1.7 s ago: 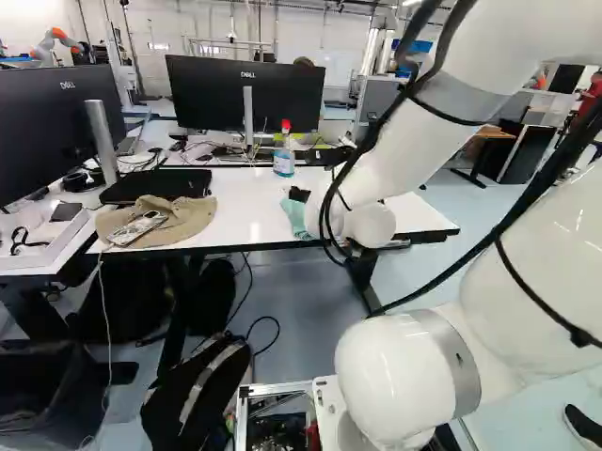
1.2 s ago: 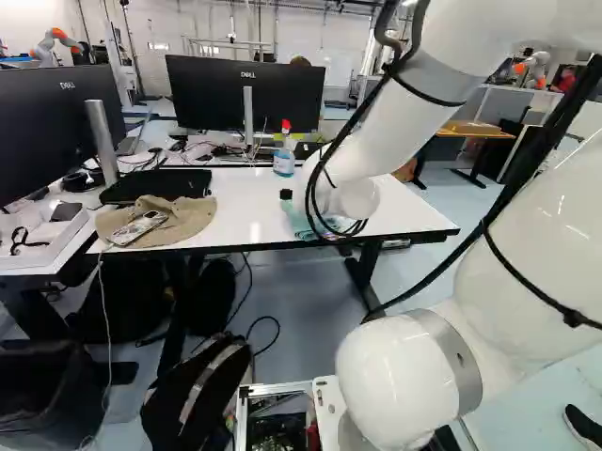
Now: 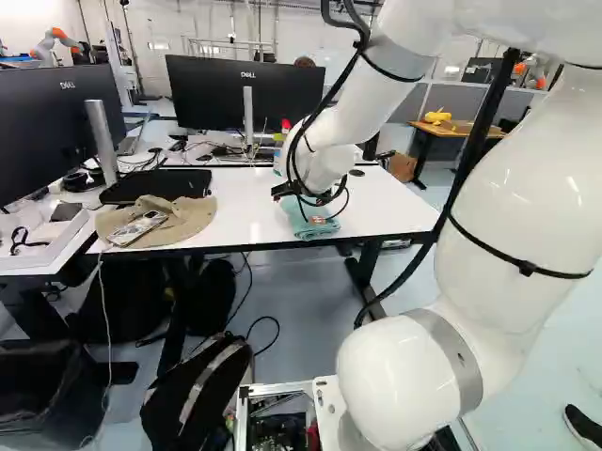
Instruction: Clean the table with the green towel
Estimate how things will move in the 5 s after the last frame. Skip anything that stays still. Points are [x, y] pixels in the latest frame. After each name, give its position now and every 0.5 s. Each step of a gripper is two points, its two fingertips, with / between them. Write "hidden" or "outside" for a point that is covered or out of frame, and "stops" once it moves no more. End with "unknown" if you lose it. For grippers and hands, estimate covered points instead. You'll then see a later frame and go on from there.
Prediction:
green towel: [309, 216] [309, 216] [309, 216] [309, 214] [309, 209] [305, 199] [300, 194] [299, 195] [298, 197] stops
robot's right gripper: [279, 200]/[316, 203] [283, 202]/[319, 206] [290, 205]/[321, 209] [302, 208]/[307, 209] [303, 200]/[306, 201] [300, 187]/[303, 187] [293, 181]/[296, 182] [292, 185]/[295, 185] [292, 189]/[295, 189] [292, 194]/[295, 194] [293, 195]/[296, 195]

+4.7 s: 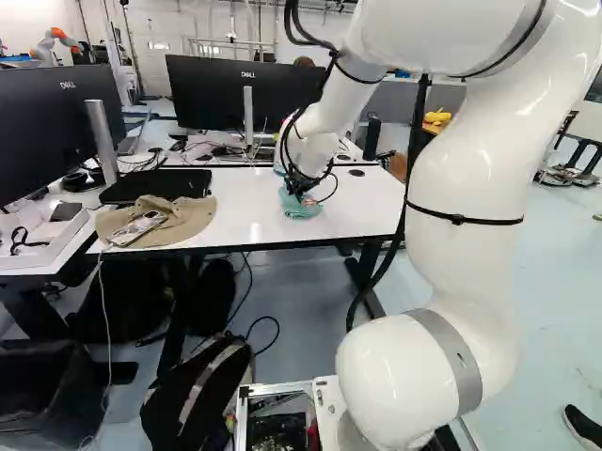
green towel: [300, 200] [301, 199] [300, 194] [293, 189] [284, 192] [283, 196] [292, 200] [300, 197] [299, 191] [294, 191] [291, 195]
robot's right gripper: [292, 196]/[295, 196] [295, 193]/[298, 194] [297, 188]/[300, 188] [287, 184]/[290, 185] [276, 186]/[279, 187] [275, 192]/[278, 192] [286, 194]/[289, 194] [297, 191]/[300, 192] [295, 186]/[298, 186] [286, 184]/[289, 184] [280, 189]/[283, 189]

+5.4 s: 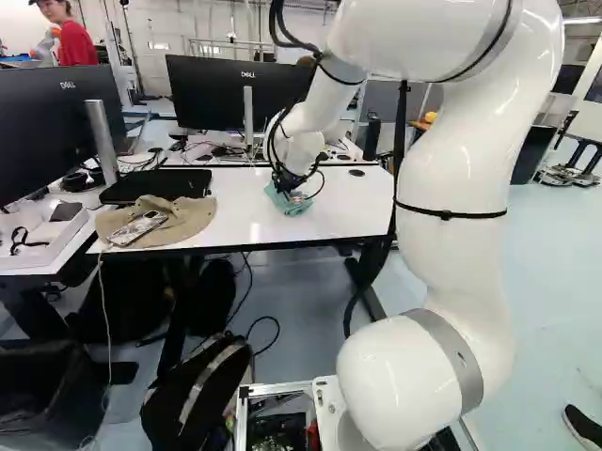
green towel: [288, 197] [295, 200] [298, 201] [297, 203] [296, 206] [295, 201] [294, 192] [292, 185] [286, 181] [282, 184] [283, 187]
robot's right gripper: [280, 193]/[283, 194] [291, 196]/[294, 196] [292, 192]/[295, 192] [289, 194]/[293, 194] [288, 197]/[291, 198] [288, 192]/[292, 192] [288, 181]/[291, 181] [287, 175]/[290, 175] [282, 170]/[285, 170] [278, 174]/[280, 174] [277, 182]/[280, 182]

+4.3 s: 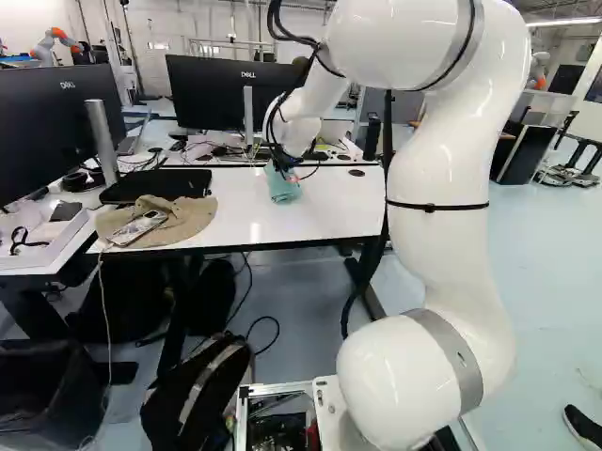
green towel: [282, 182] [282, 186] [283, 188] [284, 189] [283, 193] [287, 196] [293, 195] [294, 193] [287, 193] [280, 193] [287, 195]
robot's right gripper: [278, 171]/[281, 171] [277, 179]/[280, 179] [277, 183]/[280, 183] [277, 187]/[280, 187] [273, 191]/[276, 191] [281, 194]/[284, 195] [291, 192]/[294, 192] [290, 186]/[293, 187] [280, 185]/[283, 186] [273, 190]/[276, 190] [276, 195]/[279, 196]

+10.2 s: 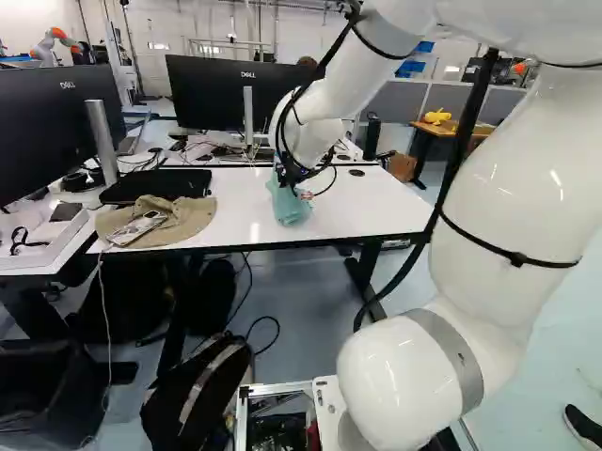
green towel: [288, 199] [291, 202] [302, 205] [313, 206] [313, 214] stops
robot's right gripper: [282, 188]/[286, 188] [284, 190]/[288, 190] [296, 193]/[299, 193] [309, 193]/[312, 193] [302, 191]/[320, 194] [293, 188]/[331, 194] [292, 188]/[330, 194] [287, 188]/[325, 193] [289, 189]/[327, 194] [293, 192]/[331, 196] [299, 196]/[338, 198]

